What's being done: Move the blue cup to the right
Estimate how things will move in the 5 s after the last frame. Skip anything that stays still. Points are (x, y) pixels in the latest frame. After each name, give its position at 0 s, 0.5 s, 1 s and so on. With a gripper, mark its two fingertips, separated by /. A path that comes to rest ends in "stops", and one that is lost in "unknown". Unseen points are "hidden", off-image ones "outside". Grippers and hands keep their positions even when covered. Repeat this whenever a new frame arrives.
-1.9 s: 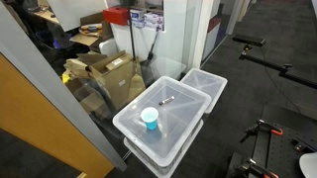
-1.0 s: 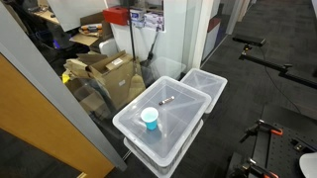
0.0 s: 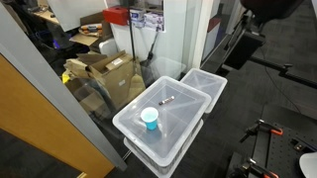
gripper: (226, 51)/(220, 73) (195, 53)/(186, 71) (183, 64)/(175, 80) (180, 69)/(173, 83) (180, 70)/(172, 84) (175, 75)/(168, 88) (169, 82)/(162, 93) (165, 88)/(158, 98) (161, 94)/(153, 104) (156, 97)/(147, 106) (158, 99)/(148, 108)

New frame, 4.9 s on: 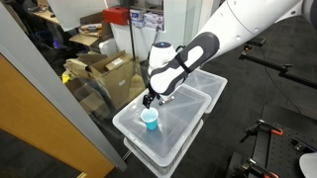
blue plastic cup: (150, 118) (150, 118) (150, 118) (150, 118) (150, 118) (149, 116) (147, 114) (147, 108) (152, 99) (159, 91) (166, 82)
gripper: (158, 99)/(148, 107) (159, 101)/(149, 109) (161, 102)/(151, 110) (160, 104)/(151, 112) (157, 107)/(152, 111) (153, 108)/(152, 108) (152, 107)/(151, 108) (151, 101)/(150, 101) (157, 92)/(156, 93) (164, 86)/(164, 86) (173, 78)/(172, 78)

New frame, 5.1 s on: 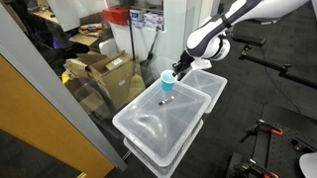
blue plastic cup: (168, 80) (173, 75) (172, 74) (172, 74) (171, 74) (169, 77) (168, 78) (167, 81) (167, 83) stops
gripper: (175, 76)/(174, 76) (179, 71)/(178, 71) (180, 68)/(180, 68) (178, 68)/(178, 68) (177, 70)/(177, 70) (175, 72)/(174, 72) (174, 74)/(173, 74) (173, 76)/(172, 76) (173, 78)/(172, 78) (173, 78)/(171, 78) (173, 78)/(170, 78)

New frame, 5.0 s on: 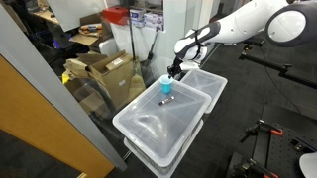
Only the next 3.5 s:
gripper: (173, 78)/(170, 78) (172, 77)/(168, 78) (173, 76)/(167, 77) (176, 74)/(167, 76) (178, 72)/(168, 75) (176, 72)/(166, 77) (172, 75)/(162, 81) (170, 77)/(160, 85)

